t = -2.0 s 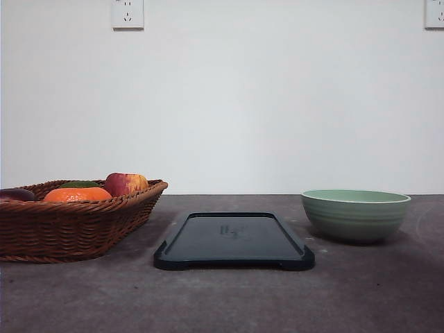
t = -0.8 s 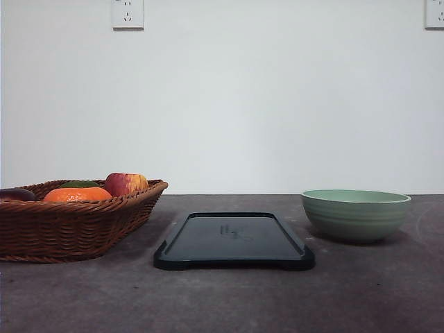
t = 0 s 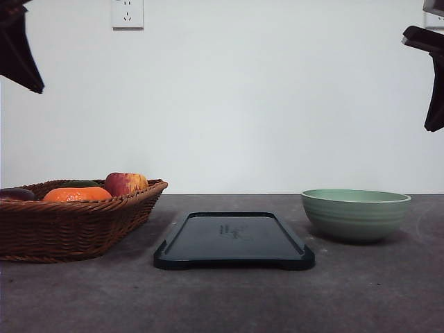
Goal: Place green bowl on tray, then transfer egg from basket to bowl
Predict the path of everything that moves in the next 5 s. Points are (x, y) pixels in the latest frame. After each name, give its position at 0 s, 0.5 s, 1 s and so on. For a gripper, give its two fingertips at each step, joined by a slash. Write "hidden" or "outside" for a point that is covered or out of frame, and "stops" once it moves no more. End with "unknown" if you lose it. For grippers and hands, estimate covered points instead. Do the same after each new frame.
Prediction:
green bowl: (356, 215) (356, 215) (356, 215) (359, 214) (365, 213) (289, 154) (231, 179) (228, 200) (226, 212) stops
robot's left gripper: (46, 88)/(46, 88) (42, 92)/(67, 80) stops
robot's right gripper: (425, 132)/(425, 132) (416, 128)/(443, 135) (401, 129)/(425, 134) (397, 204)/(419, 206) (404, 215)/(404, 215) (314, 145)/(314, 145) (260, 188)/(260, 188) (254, 206)/(266, 209) (250, 169)/(265, 171) (270, 160)/(286, 163) (359, 144)/(378, 148)

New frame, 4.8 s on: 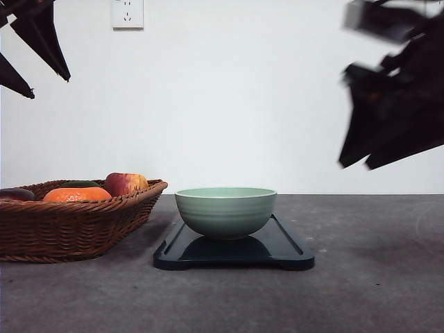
brown egg: hidden hidden hidden hidden hidden hidden hidden hidden (70, 178) (126, 182) (191, 186)
robot's left gripper: (42, 92)/(67, 80) (42, 92)/(67, 80) (44, 98)/(70, 87) (67, 142)/(93, 136) (66, 179)/(92, 175) (66, 198)/(92, 195) (65, 220)/(91, 217) (72, 220)/(84, 219) (72, 203)/(84, 201) (131, 120)/(142, 116) (223, 136)/(234, 133)
robot's right gripper: (332, 167)/(350, 170) (369, 134)/(388, 139) stops

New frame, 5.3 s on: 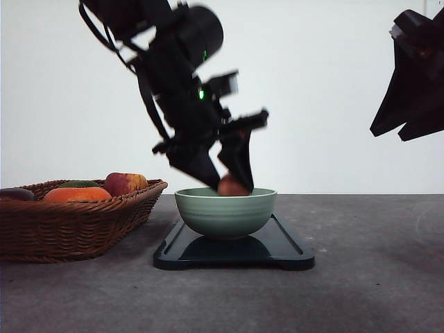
brown egg: (234, 189) (231, 205) hidden hidden hidden hidden hidden hidden hidden hidden hidden
robot's left gripper: (239, 195)/(251, 193) (232, 217)/(243, 216) (225, 221)/(246, 220) (218, 161)/(243, 155) (187, 101)/(212, 92) (94, 118)/(120, 107) (31, 142)/(60, 131) (50, 132)/(50, 132) (44, 126)/(44, 126) outside outside
robot's right gripper: (369, 134)/(389, 139) (369, 134)/(389, 139) (369, 134)/(389, 139) (372, 139)/(392, 144) (374, 141)/(394, 146) (374, 141)/(394, 146) (375, 143)/(393, 148) (376, 138)/(377, 138) (371, 130)/(372, 130) stops

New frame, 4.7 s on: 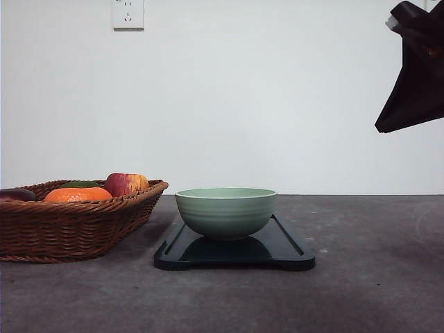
robot's right gripper: (371, 130)/(372, 130) (371, 130)/(372, 130) (371, 130)/(372, 130) (373, 129)/(374, 129) outside outside stops

